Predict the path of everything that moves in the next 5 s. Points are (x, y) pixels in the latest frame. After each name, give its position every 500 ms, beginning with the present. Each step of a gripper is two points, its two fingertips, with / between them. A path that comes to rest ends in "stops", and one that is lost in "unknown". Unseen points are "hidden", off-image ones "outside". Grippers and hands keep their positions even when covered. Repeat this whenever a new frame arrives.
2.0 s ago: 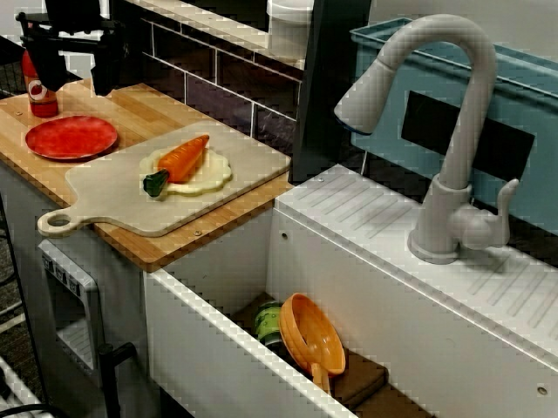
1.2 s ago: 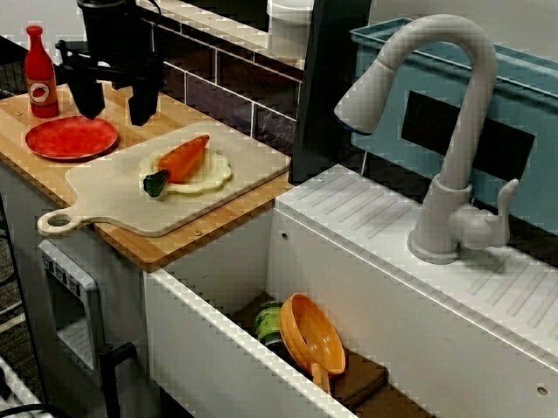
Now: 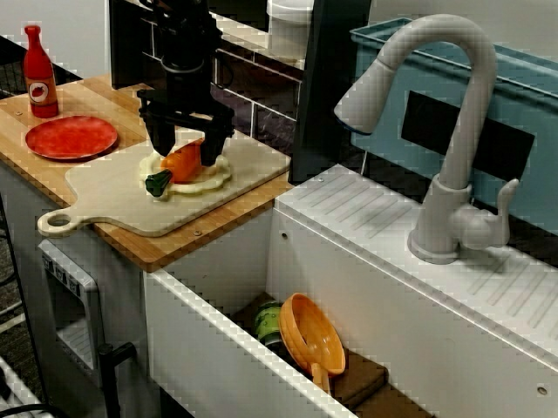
orange toy carrot: (180, 165) (166, 147) (152, 129) (131, 115) (82, 116) (54, 129) (53, 138) stops
black robot gripper: (164, 154)/(208, 165) (151, 140)/(190, 149) (138, 127)/(173, 133) (119, 116)/(150, 121) (76, 116)/(105, 122) (51, 125)/(79, 133) (39, 129)/(75, 137) (41, 124)/(81, 131) (54, 103)/(93, 108) (39, 119)/(78, 125) (30, 130)/(68, 137)

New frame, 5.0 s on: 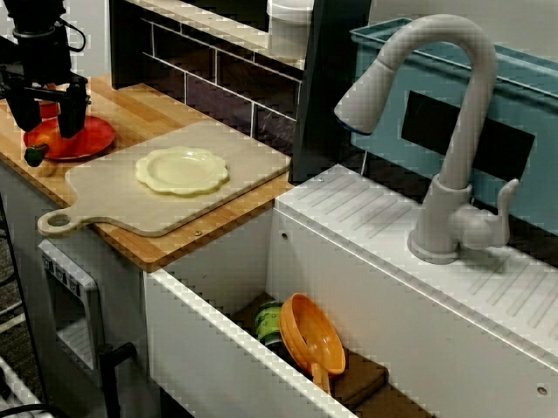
orange toy carrot: (53, 141) (53, 141) (53, 141) (56, 136) (68, 106) (81, 76) (95, 52) (112, 61) (130, 92) (144, 125) (159, 156)
black robot gripper: (30, 130)/(68, 137) (30, 129)/(70, 137) (34, 141)/(74, 149) (42, 138)/(75, 146) (54, 108)/(87, 115) (67, 78)/(100, 85) (81, 53)/(117, 57) (98, 62)/(137, 67) (115, 95)/(155, 100) (127, 128)/(167, 133) (141, 160)/(179, 165)

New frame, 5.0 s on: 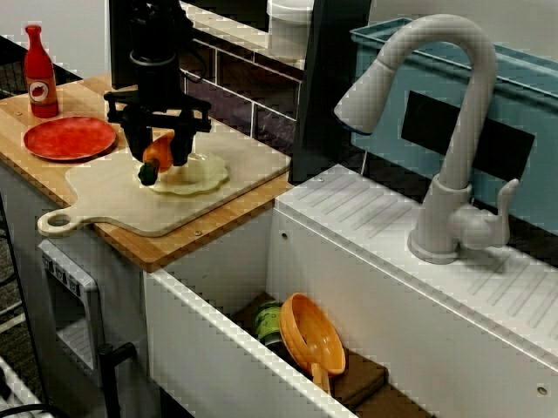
orange toy carrot: (159, 156) (161, 167) (153, 166) (171, 168) (175, 168) (175, 166) stops
black robot gripper: (141, 160)/(179, 165) (136, 173)/(181, 179) (123, 156)/(173, 159) (103, 139)/(154, 139) (86, 128)/(139, 128) (75, 116)/(124, 118) (64, 104)/(110, 109) (60, 101)/(106, 105) (35, 80)/(84, 82) (19, 67)/(69, 67) (17, 60)/(66, 59)

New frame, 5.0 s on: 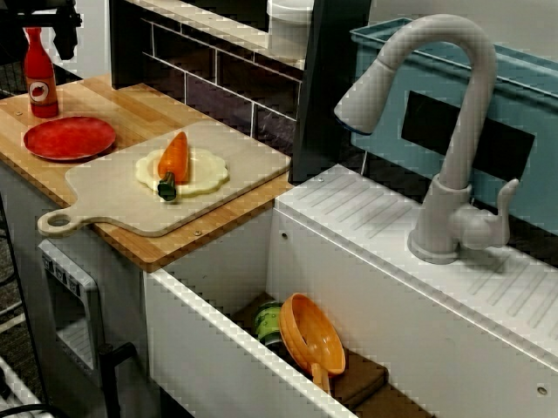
black robot gripper: (17, 60)/(66, 59) (12, 60)/(59, 60) (6, 58)/(51, 56) (5, 53)/(50, 52) (8, 52)/(54, 51) (12, 52)/(58, 51) (12, 53)/(58, 50) (10, 47)/(57, 43) (13, 46)/(59, 42) (18, 47)/(63, 43) (24, 47)/(64, 44)

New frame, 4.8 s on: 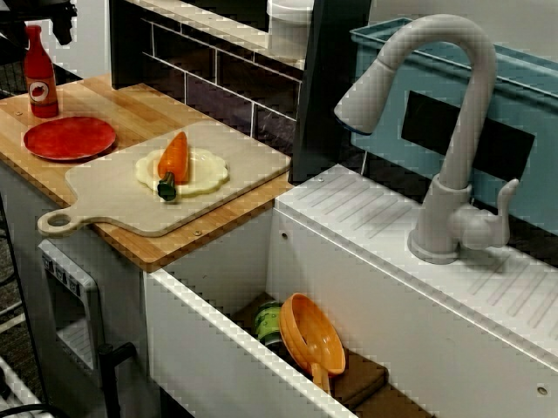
red sauce bottle: (40, 77) (47, 78) (53, 79) (72, 79) (98, 79) (129, 83) (157, 84) (169, 86) (176, 95) (172, 97) (167, 99)
black robot gripper: (21, 47)/(65, 44) (29, 47)/(62, 44) (37, 46)/(60, 44) (56, 45)/(76, 44) (83, 44)/(104, 43) (115, 48)/(137, 47) (142, 49)/(165, 47) (153, 51)/(176, 50) (162, 60)/(186, 60) (156, 60)/(187, 60) (149, 61)/(188, 60)

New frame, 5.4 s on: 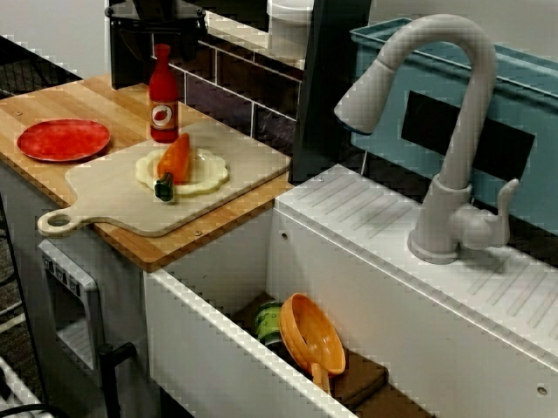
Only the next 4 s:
black robot gripper: (144, 61)/(188, 60) (139, 51)/(187, 51) (130, 50)/(179, 49) (119, 51)/(169, 49) (120, 69)/(171, 67) (124, 93)/(176, 90) (128, 117)/(181, 113) (136, 138)/(189, 135) (148, 152)/(201, 149)

